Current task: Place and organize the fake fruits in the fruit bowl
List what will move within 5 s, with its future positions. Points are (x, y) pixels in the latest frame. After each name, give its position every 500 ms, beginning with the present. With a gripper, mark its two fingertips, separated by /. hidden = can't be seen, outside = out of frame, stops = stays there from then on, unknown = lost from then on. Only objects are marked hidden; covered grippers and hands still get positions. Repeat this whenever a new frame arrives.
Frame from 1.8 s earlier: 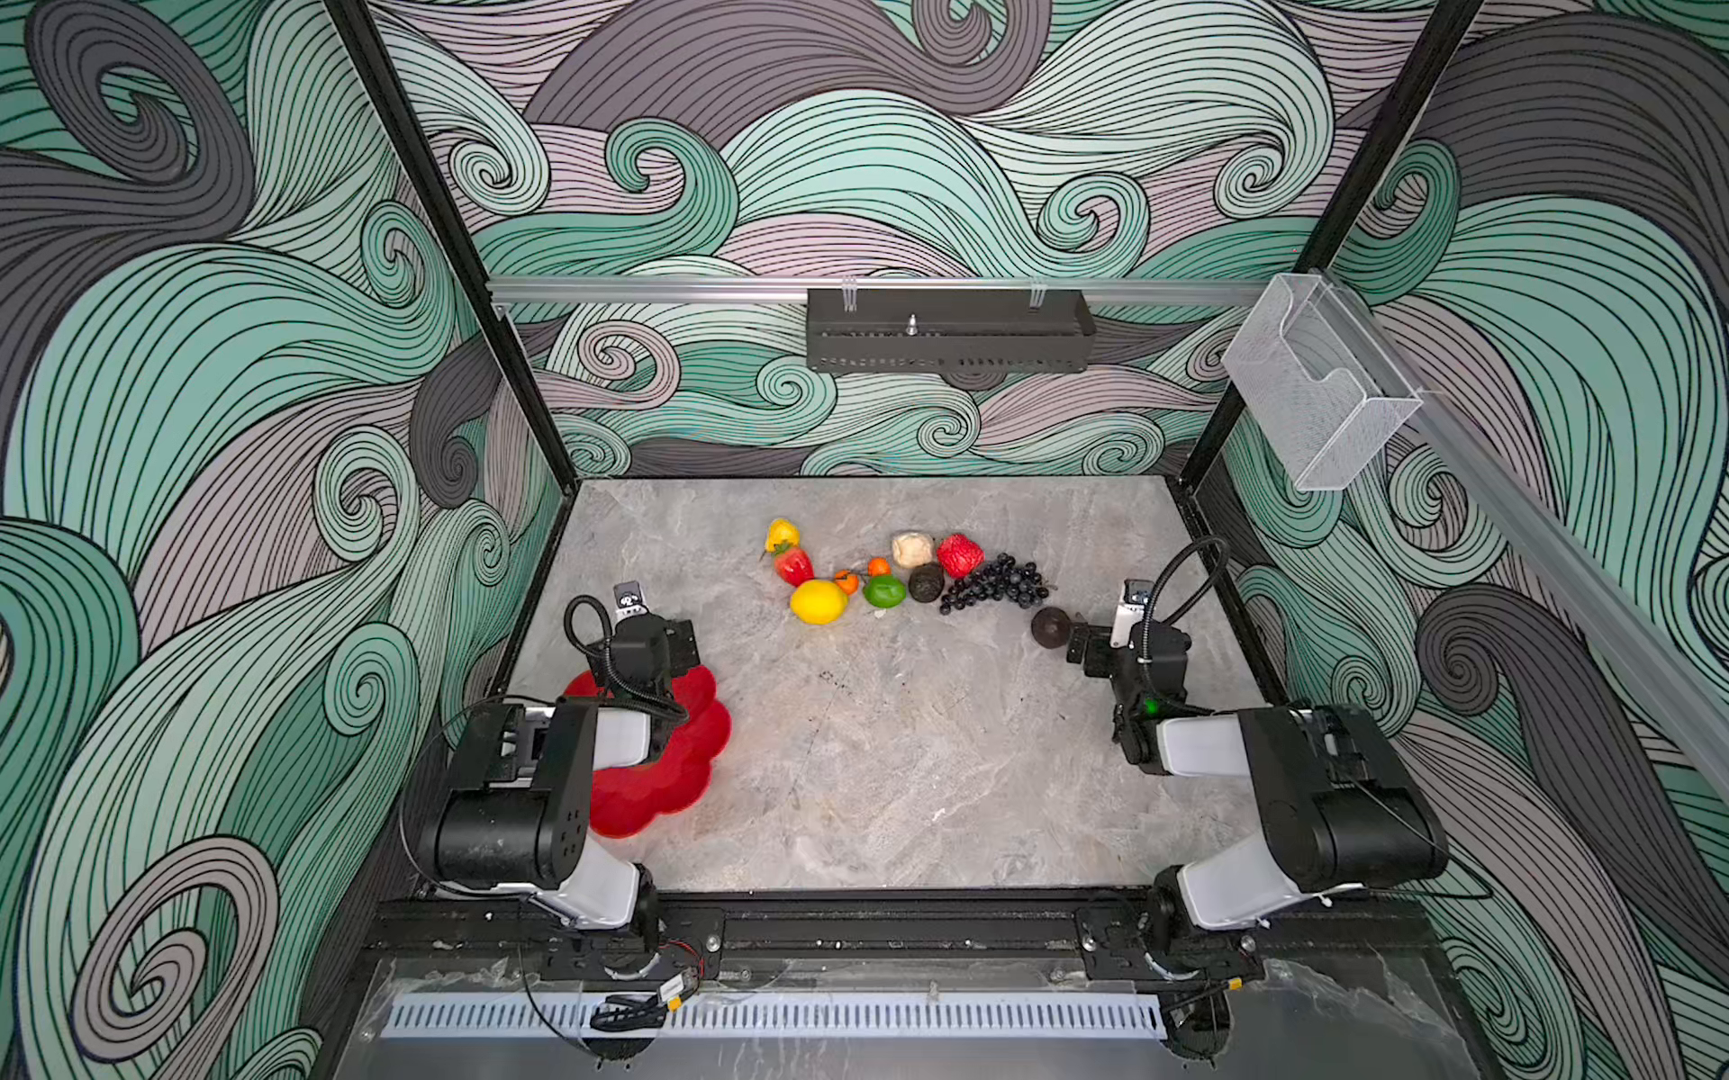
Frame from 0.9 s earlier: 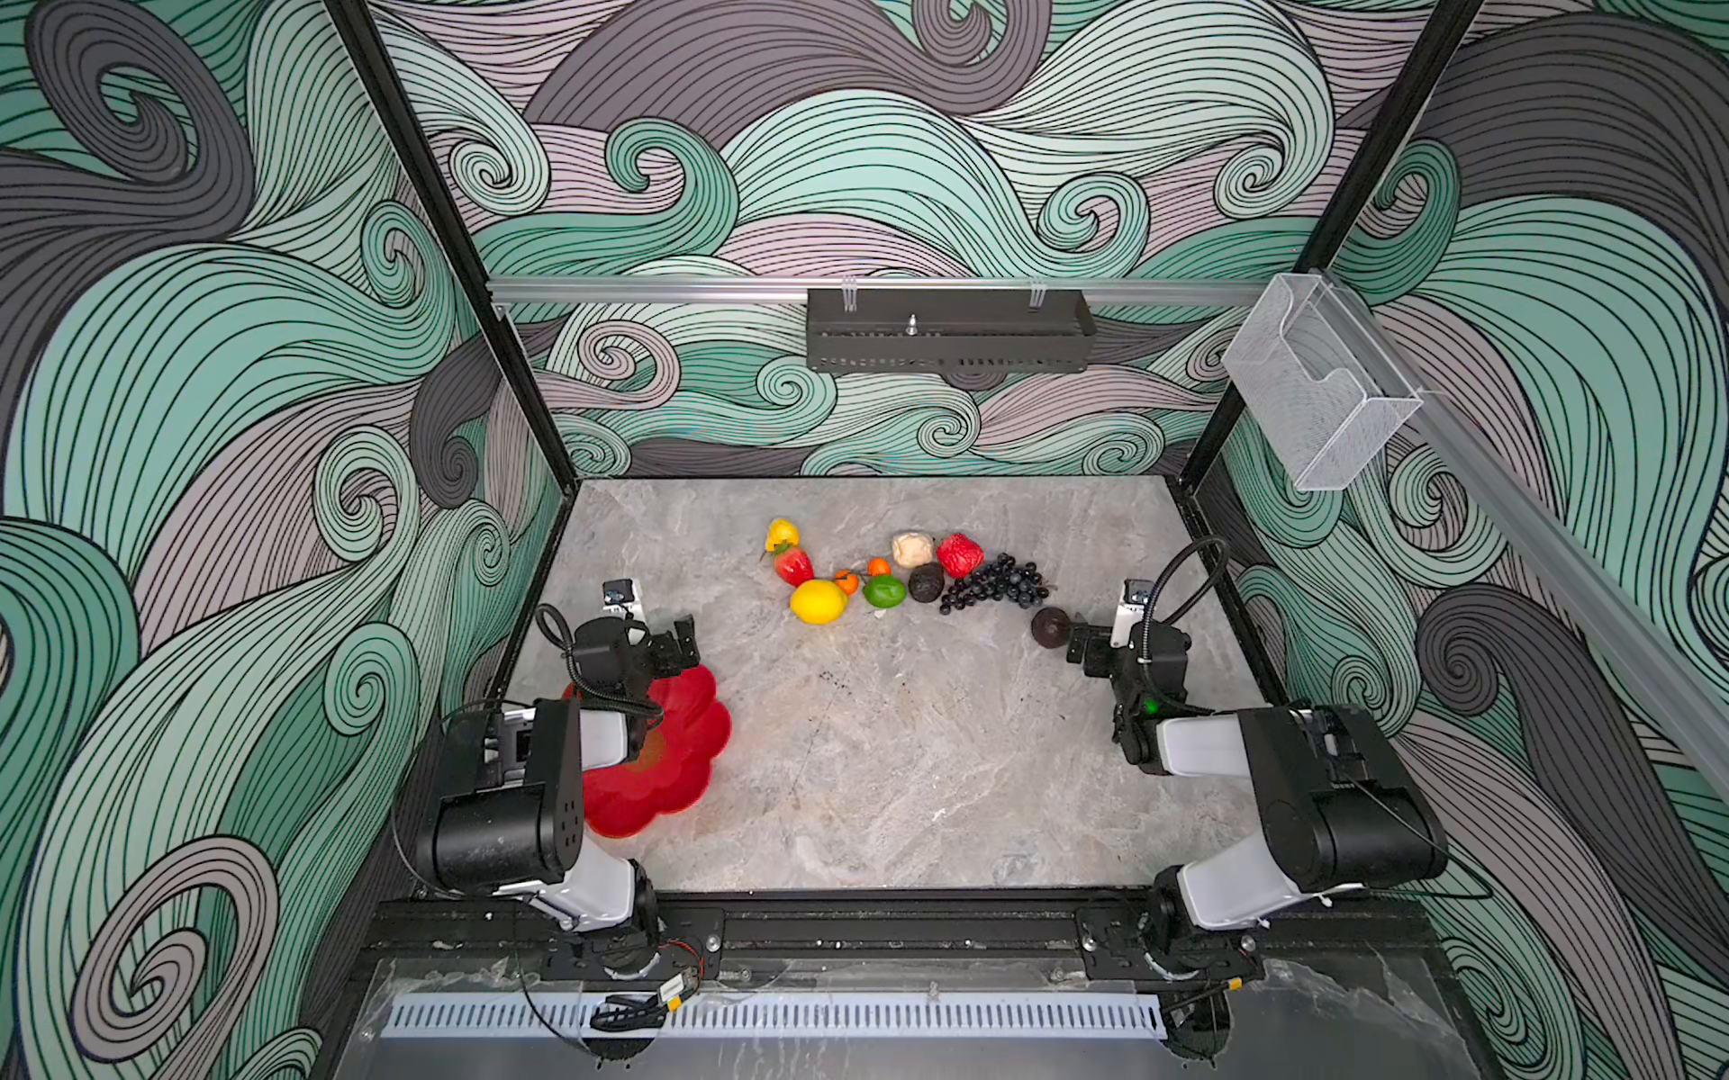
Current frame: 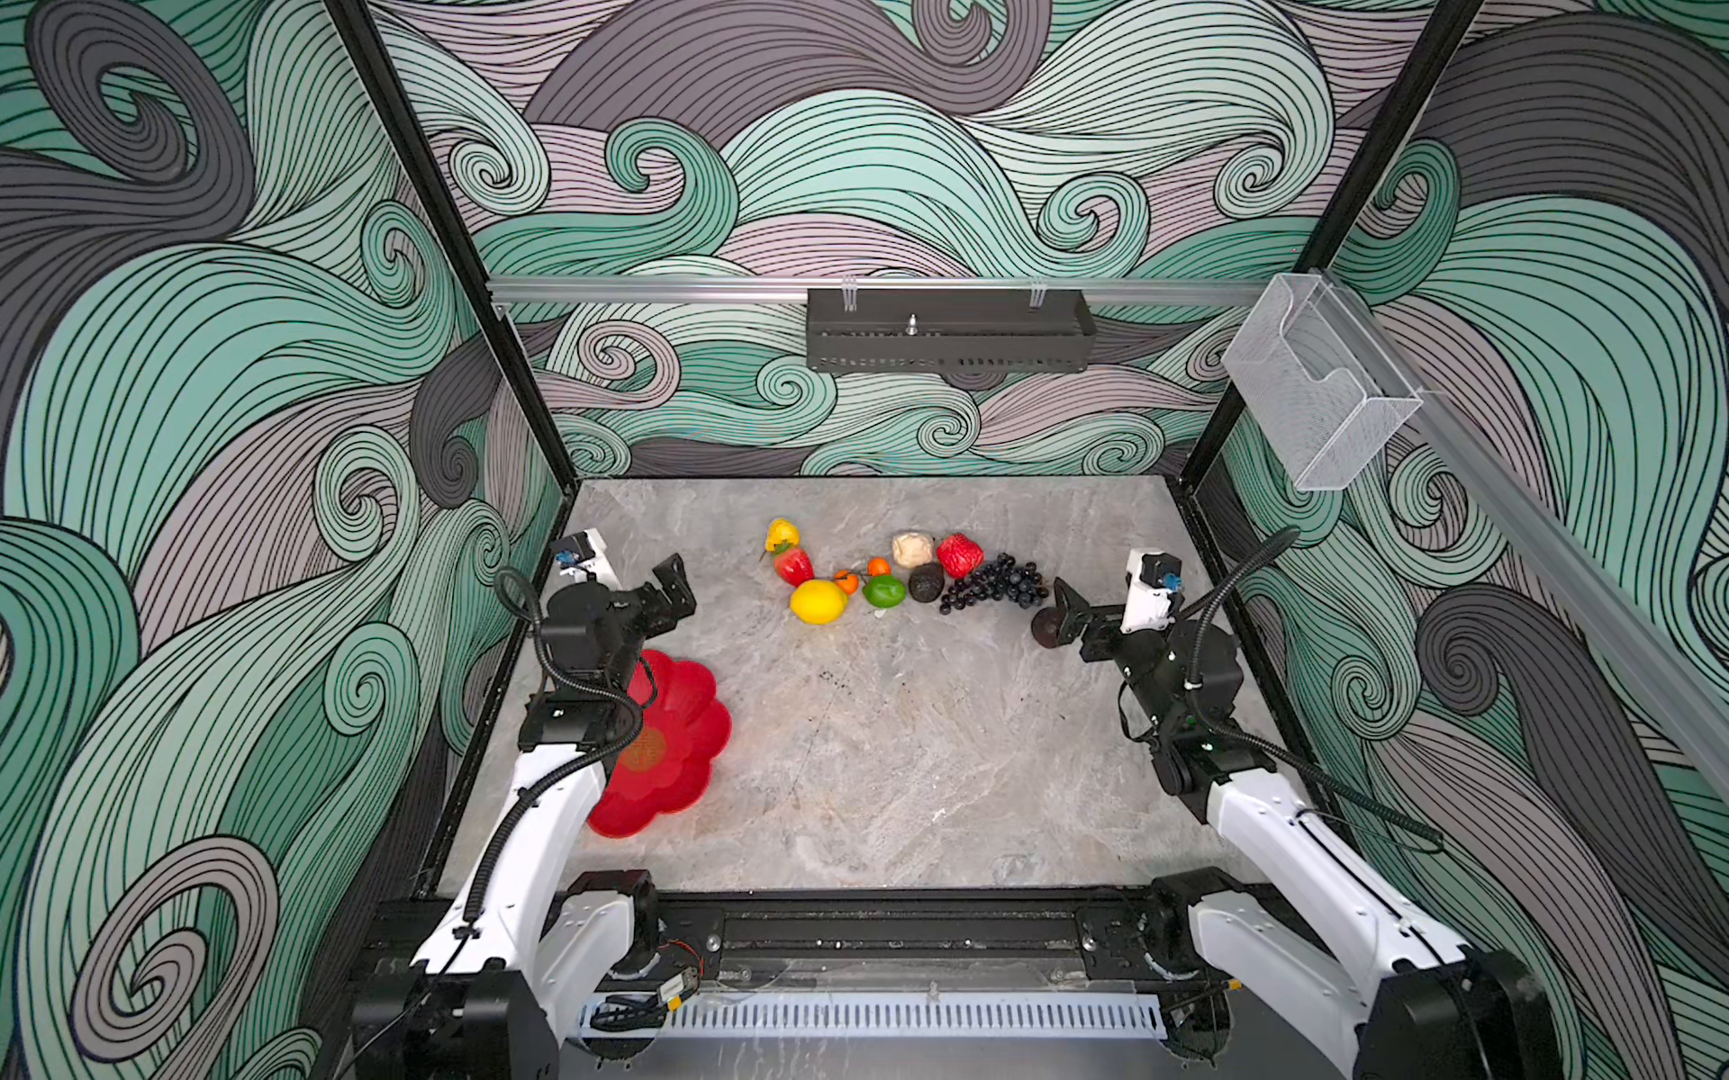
red flower-shaped bowl: (643, 745) (643, 745) (647, 746) (650, 748) (694, 741) (748, 732) (773, 728) (779, 727) (834, 730) (902, 738) (924, 742)
robot's left gripper: (613, 584)/(677, 558) (615, 676)/(673, 627) (688, 728)/(746, 687) (721, 733)/(781, 700) (803, 728)/(867, 709) (832, 695)/(902, 685) (654, 690)/(712, 643) (667, 728)/(705, 668) (752, 720)/(803, 677) (829, 722)/(889, 695) (762, 686)/(833, 675)
robot's right gripper: (1058, 580)/(1126, 576) (1047, 627)/(1101, 652) (1000, 668)/(1045, 691) (993, 679)/(1039, 705) (1001, 685)/(1051, 711) (1011, 687)/(1063, 713) (1011, 692)/(1062, 719) (1015, 711)/(1066, 735) (1017, 719)/(1070, 742) (1022, 707)/(1077, 731) (1020, 657)/(1078, 680)

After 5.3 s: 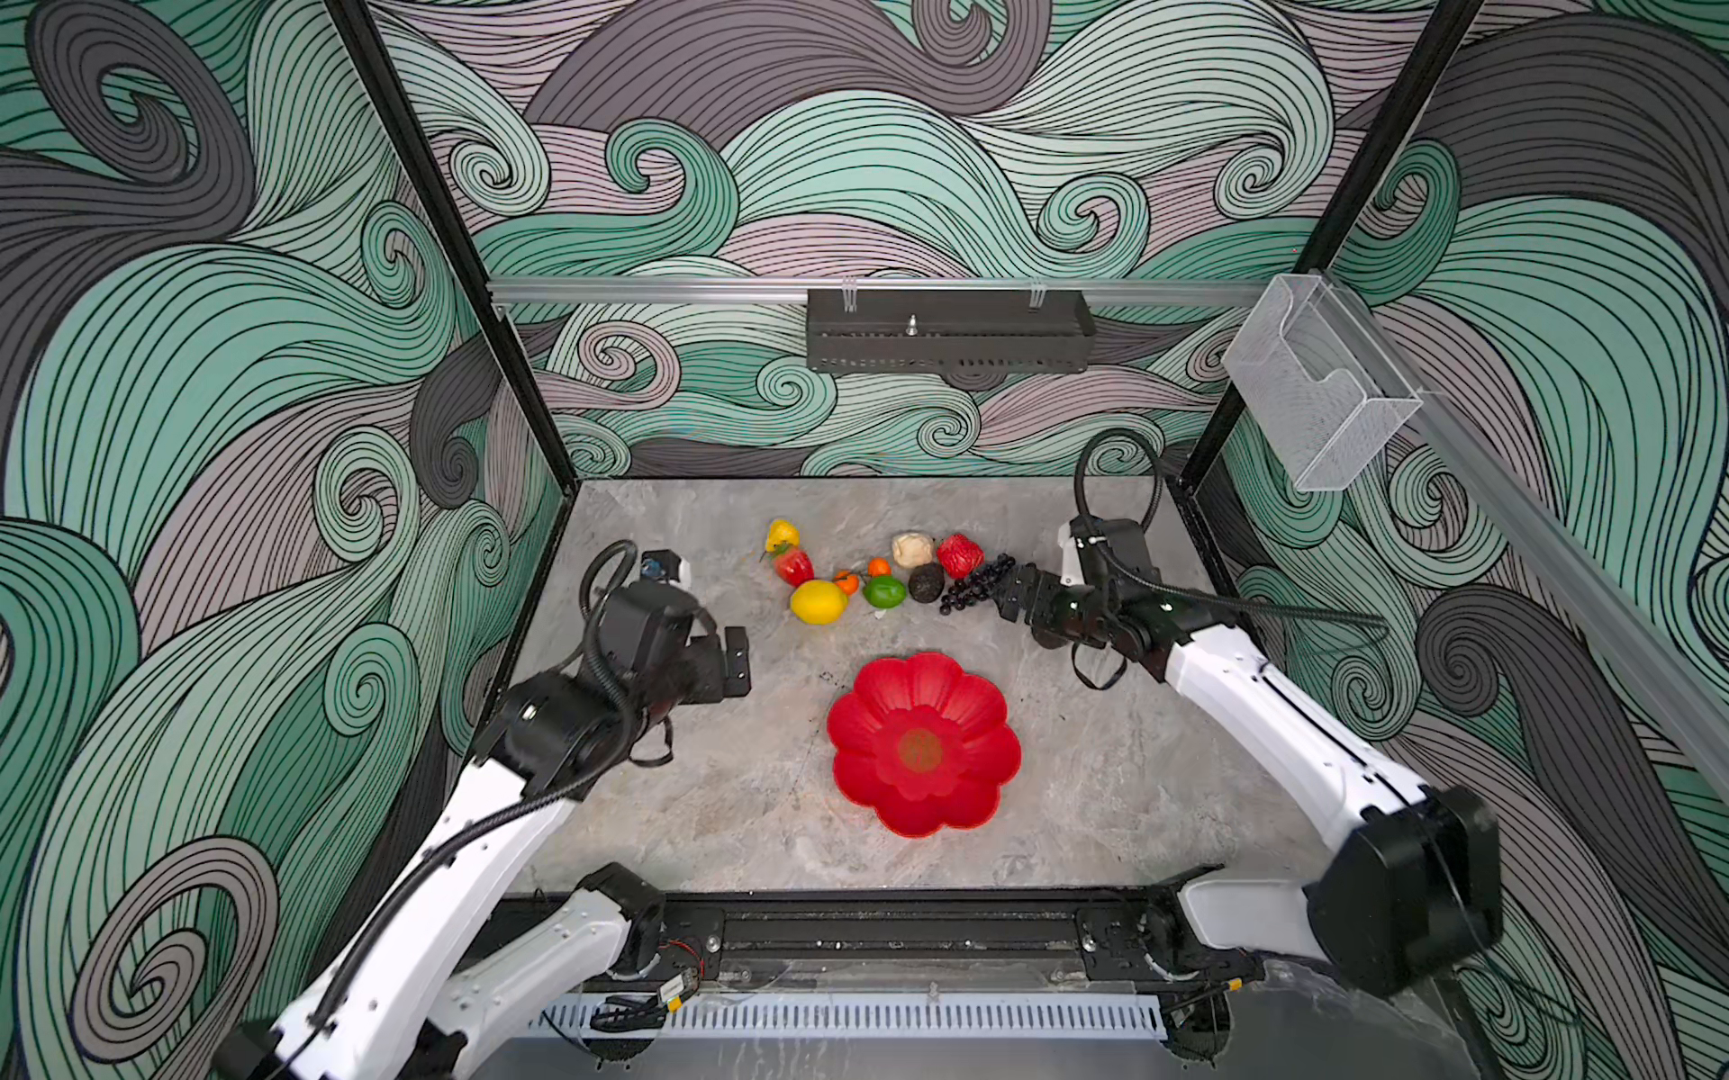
red apple: (959, 553) (959, 553) (959, 553) (957, 553) (957, 549) (967, 543) (939, 614) (907, 675) (883, 702) (879, 701) (866, 688)
robot's left gripper: (666, 648)/(747, 643) (648, 671)/(729, 667) (651, 672)/(731, 669) (646, 669)/(726, 665) (636, 670)/(718, 664) (632, 671)/(714, 664) (690, 676)/(762, 668) (816, 685)/(873, 665) (853, 702)/(901, 680) (875, 702)/(906, 689) (836, 680)/(873, 675)
robot's right gripper: (995, 592)/(1054, 611) (949, 538)/(1004, 547) (948, 543)/(994, 545) (942, 553)/(980, 554) (946, 554)/(979, 554) (961, 536)/(997, 536) (937, 628)/(969, 629) (895, 718)/(922, 709) (883, 720)/(908, 708) (886, 715)/(913, 702) (922, 713)/(971, 690)

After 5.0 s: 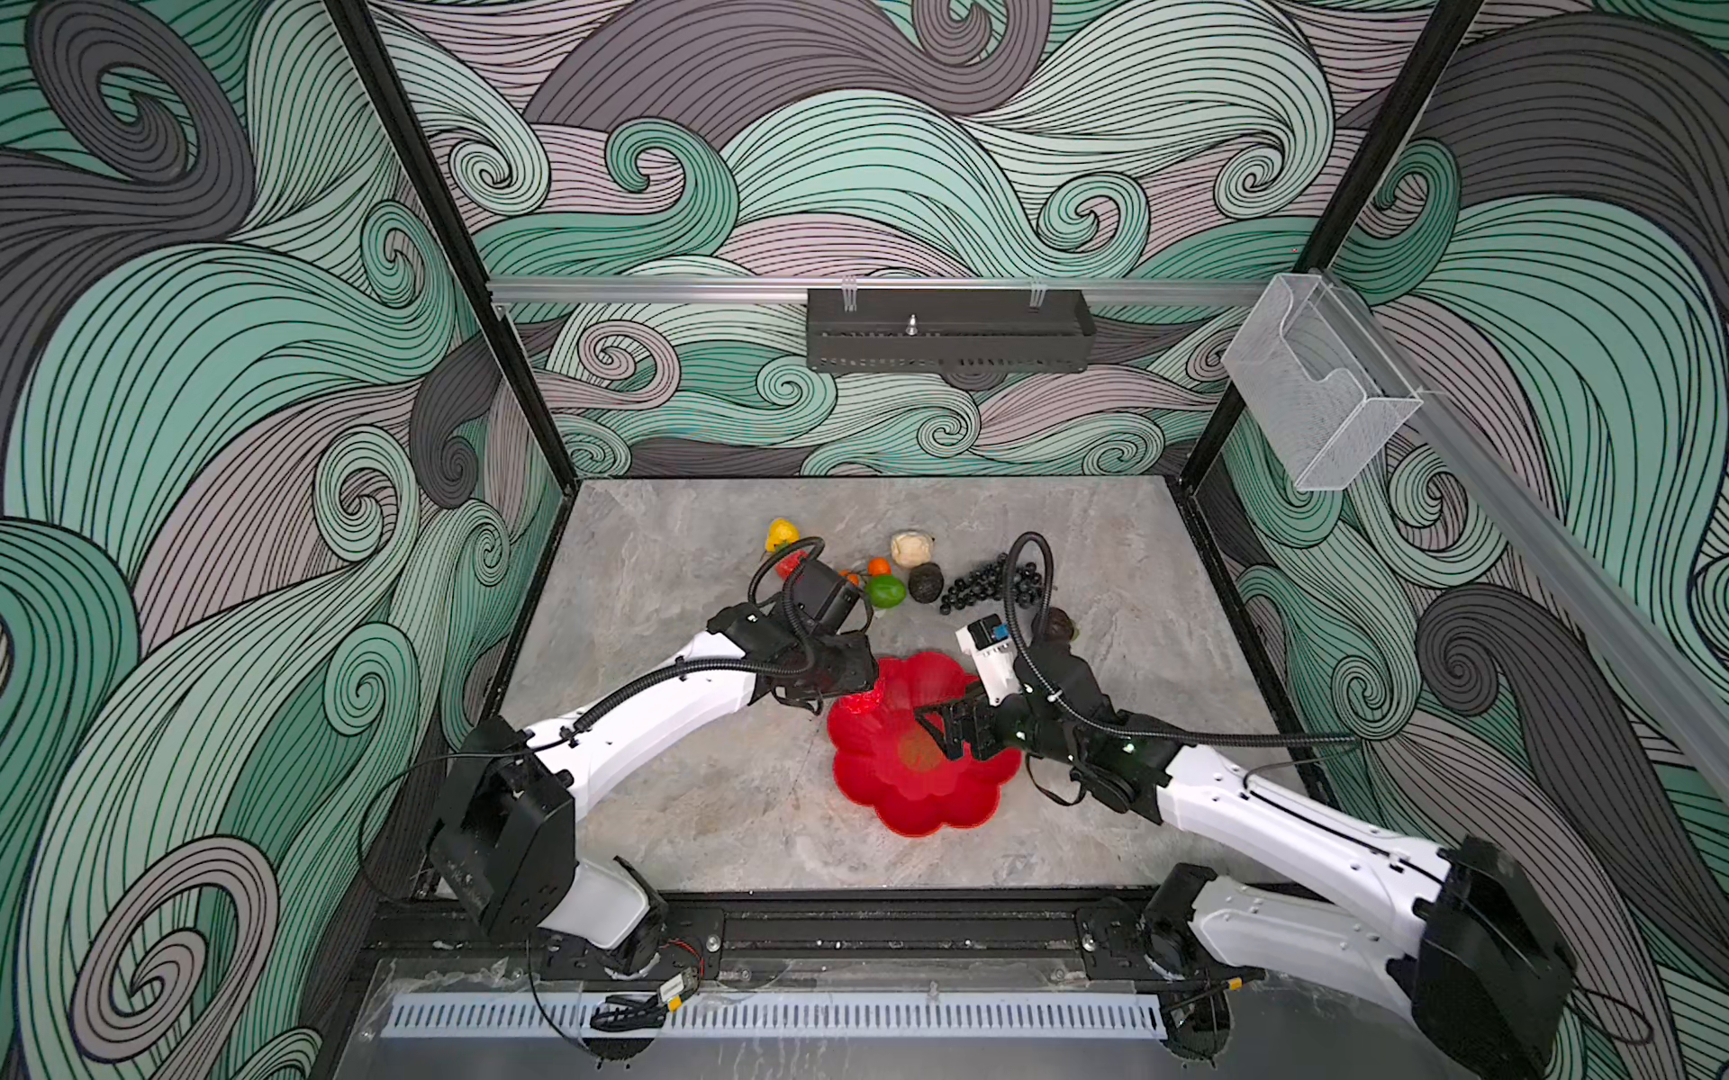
red apple: (862, 688) (927, 685) (946, 699) hidden hidden hidden (924, 707) stops
robot's left gripper: (840, 681)/(876, 675) (889, 705)/(926, 716) (907, 697)/(943, 711) (904, 695)/(951, 713) (895, 693)/(957, 716) (879, 678)/(948, 700) (735, 672)/(812, 677) (718, 682)/(793, 683) stops
robot's right gripper: (917, 712)/(964, 690) (1012, 688)/(1078, 686) (1029, 691)/(1094, 697) (1029, 689)/(1094, 697) (1028, 691)/(1093, 700) (1020, 675)/(1085, 683) (935, 611)/(997, 607) (894, 567)/(950, 556) (891, 552)/(941, 544) stops

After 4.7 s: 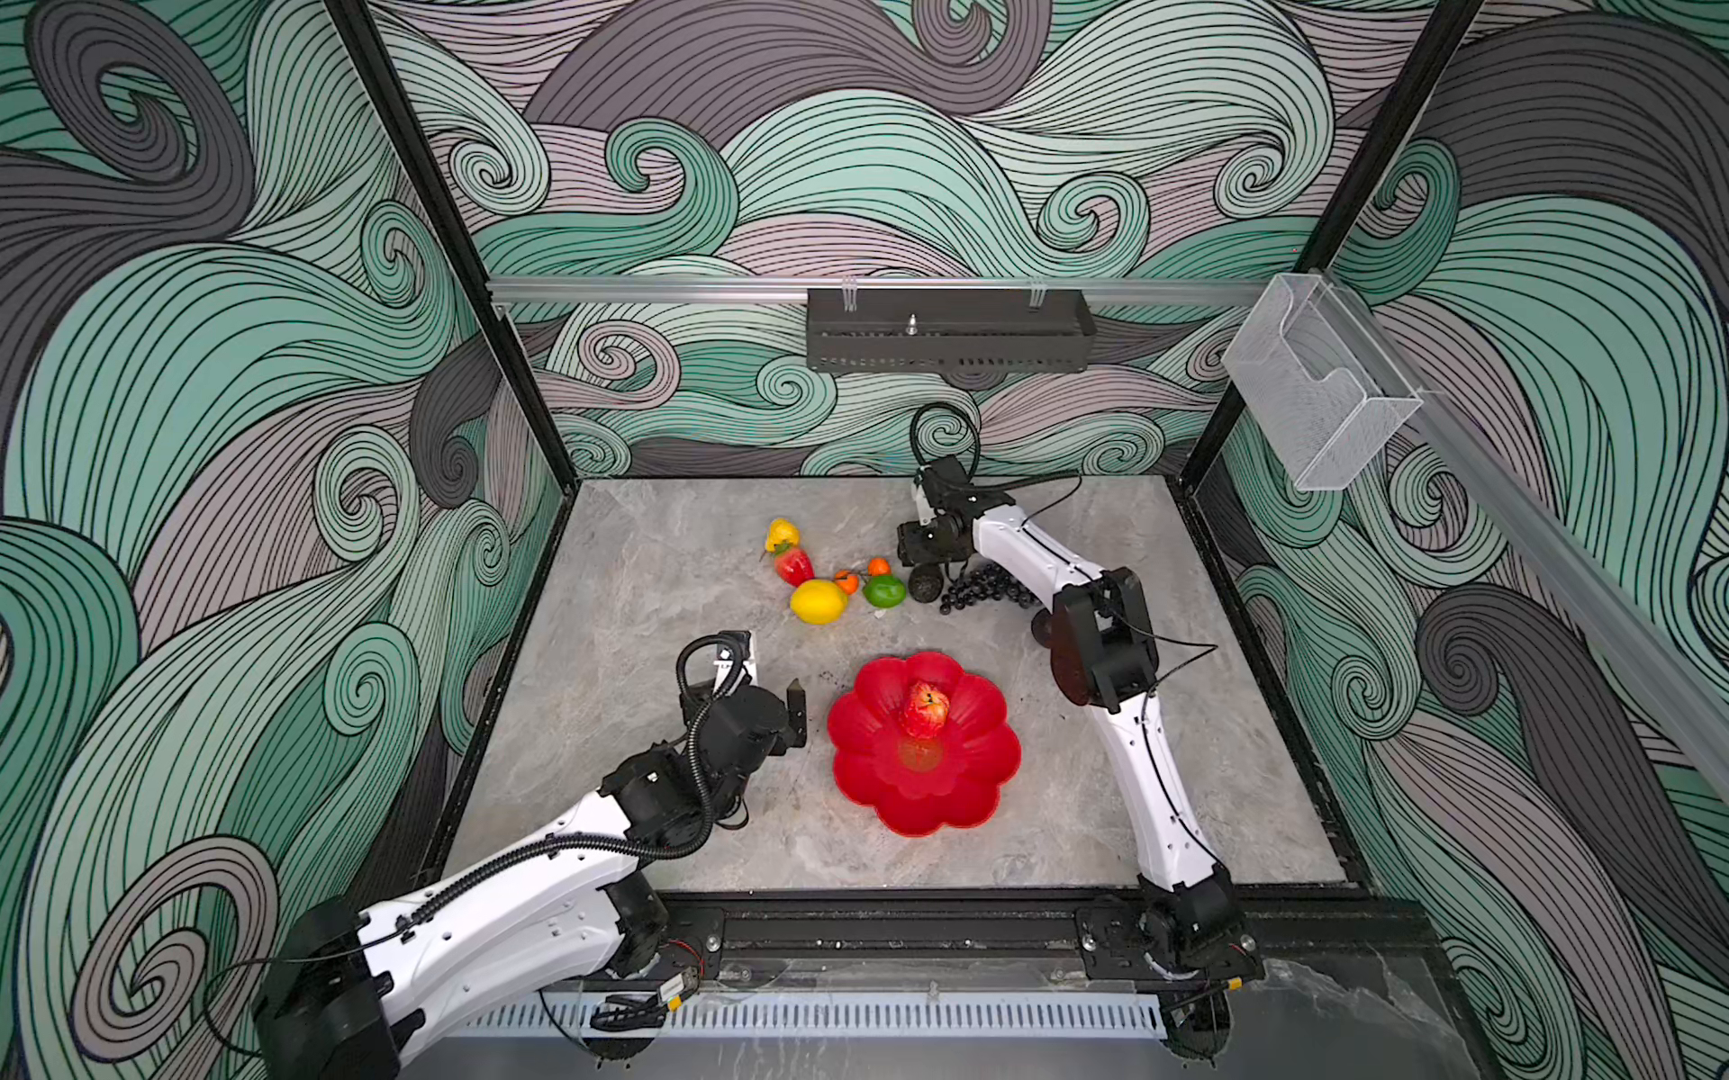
beige pear: hidden hidden hidden (886, 643) (874, 667) (868, 667) (859, 661) (925, 655) (947, 679) (959, 691) (959, 691)
robot's left gripper: (723, 682)/(796, 684) (724, 683)/(798, 684) (720, 669)/(792, 662) (793, 668)/(850, 649) (838, 686)/(882, 664) (861, 684)/(883, 673) (844, 665)/(872, 661) (915, 654)/(943, 674) (950, 687)/(972, 719) stops
robot's right gripper: (901, 551)/(935, 548) (906, 555)/(936, 552) (906, 538)/(937, 530) (873, 672)/(899, 648) (852, 697)/(877, 667) (849, 702)/(874, 672) (874, 707)/(916, 664) (954, 671)/(1002, 659) (955, 677)/(995, 673) (939, 691)/(966, 689) (940, 691)/(964, 690)

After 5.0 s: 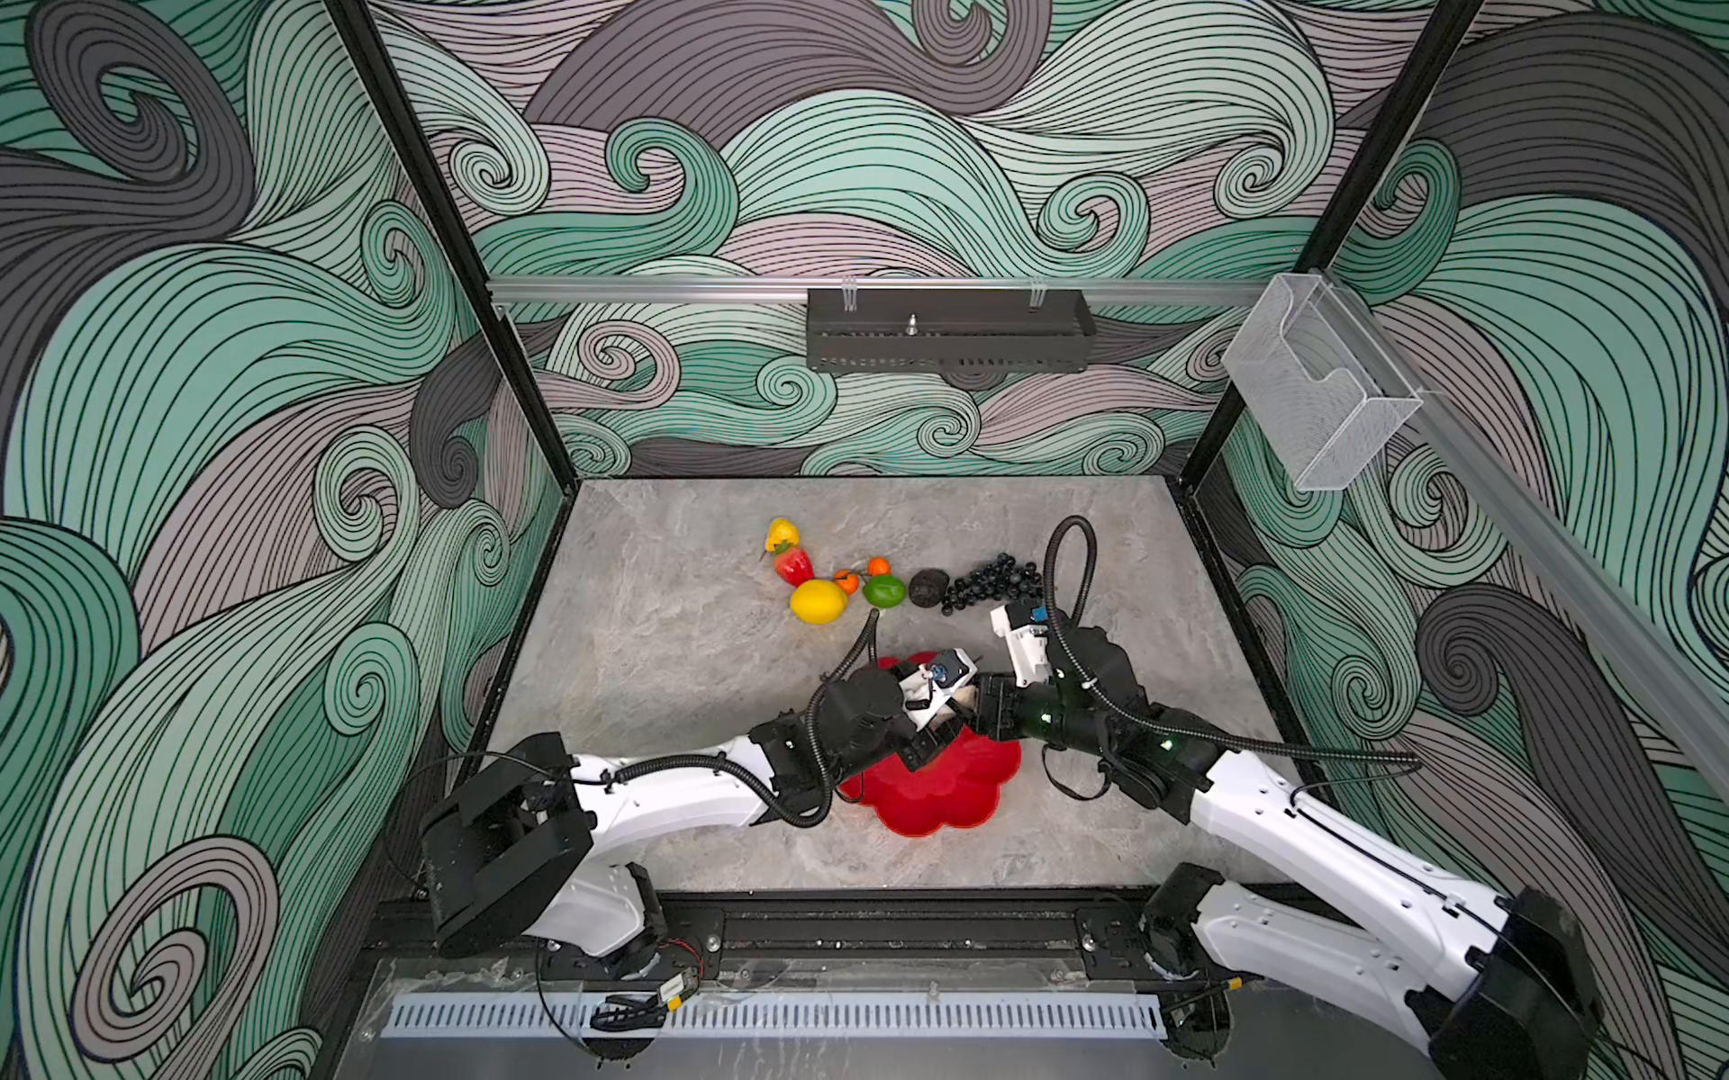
beige pear: (959, 691) (955, 691) (945, 728) (918, 757) (885, 751) (878, 743) hidden hidden hidden hidden hidden
robot's left gripper: (942, 675)/(970, 713) (897, 668)/(949, 719) (778, 670)/(838, 691) stops
robot's right gripper: (940, 691)/(964, 689) (948, 688)/(974, 681) (938, 732)/(964, 721) (911, 763)/(936, 747) (873, 753)/(897, 735) (866, 743)/(890, 725) (863, 741)/(890, 720) stops

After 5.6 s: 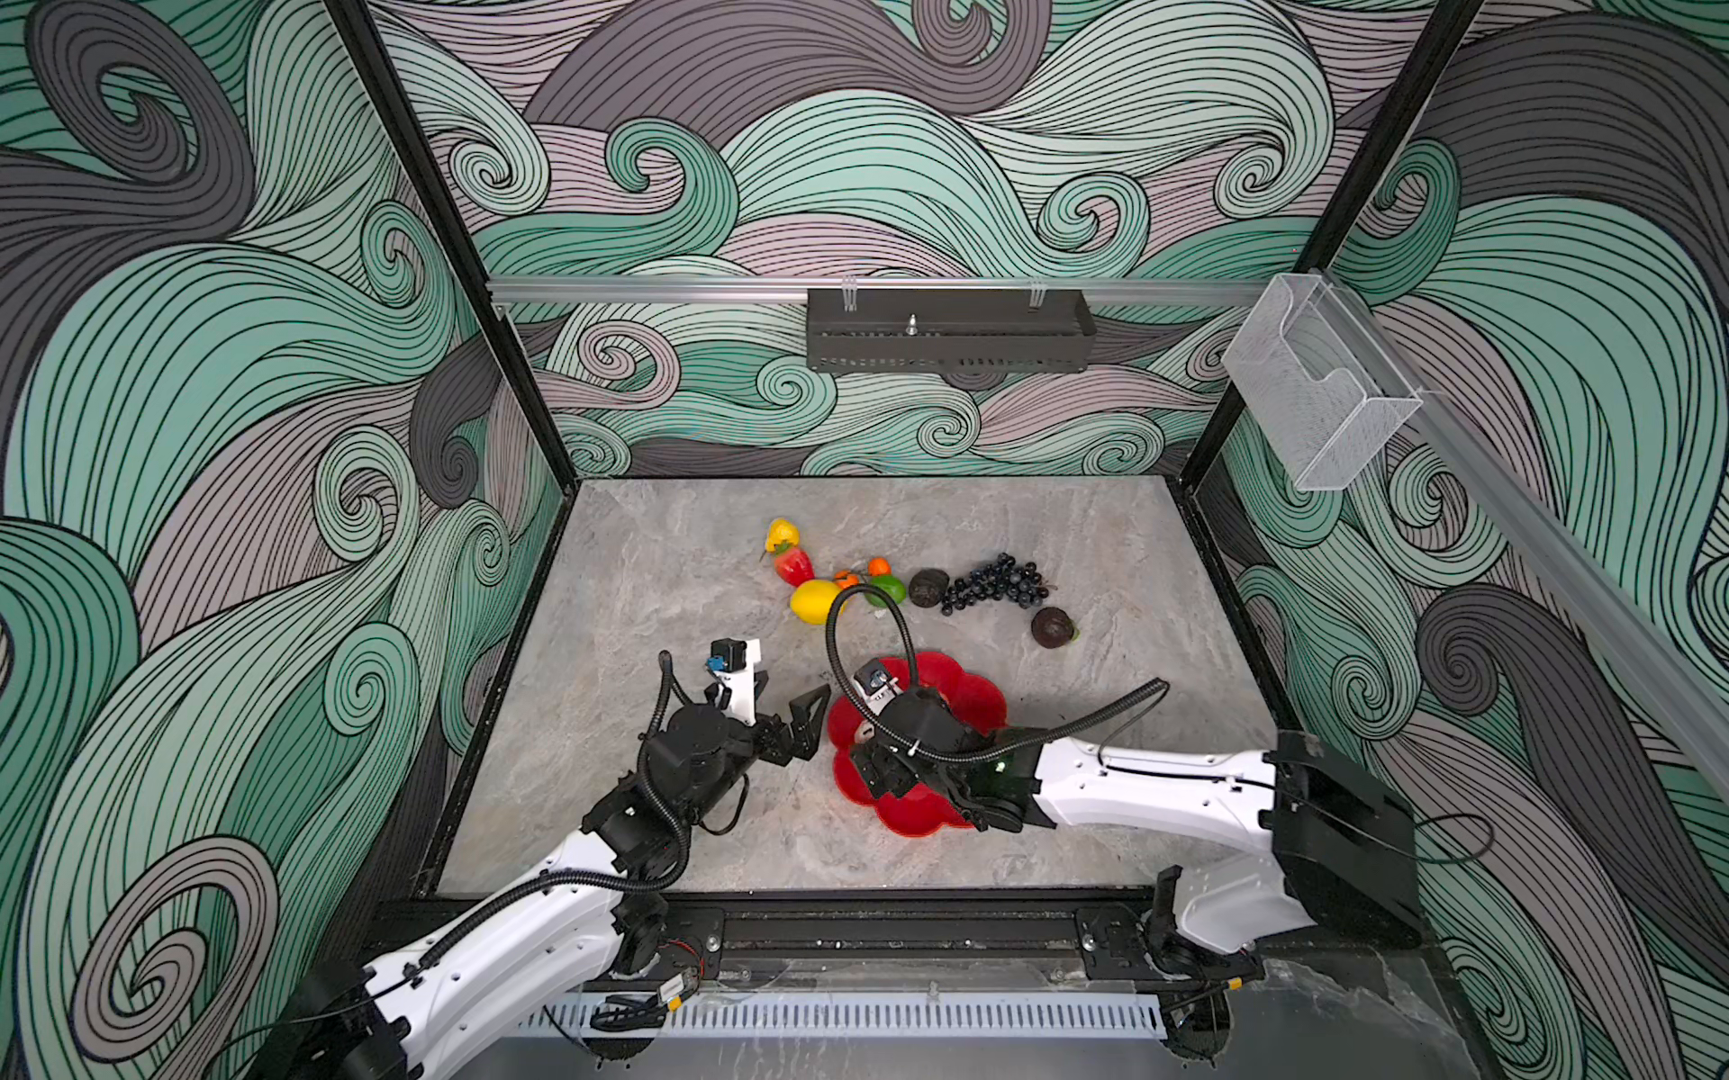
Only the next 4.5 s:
large yellow lemon: (819, 602) (819, 602) (819, 602) (819, 602) (819, 603) (817, 606) (811, 612) (861, 615) (915, 641) (940, 648)
robot's left gripper: (769, 675)/(828, 689) (760, 623)/(827, 619) (759, 624)/(818, 602) (779, 633)/(830, 605) (791, 621)/(839, 594) (803, 615)/(842, 593) (794, 623)/(832, 601) (845, 627)/(872, 594) (903, 661)/(925, 626) (929, 673)/(951, 640)
robot's right gripper: (852, 746)/(903, 705) (941, 695)/(999, 663) (972, 718)/(1030, 696) (977, 724)/(1034, 702) (983, 721)/(1041, 701) (983, 724)/(1040, 703) (973, 730)/(1030, 707) (934, 689)/(980, 685) (920, 663)/(959, 664) (923, 660)/(959, 664)

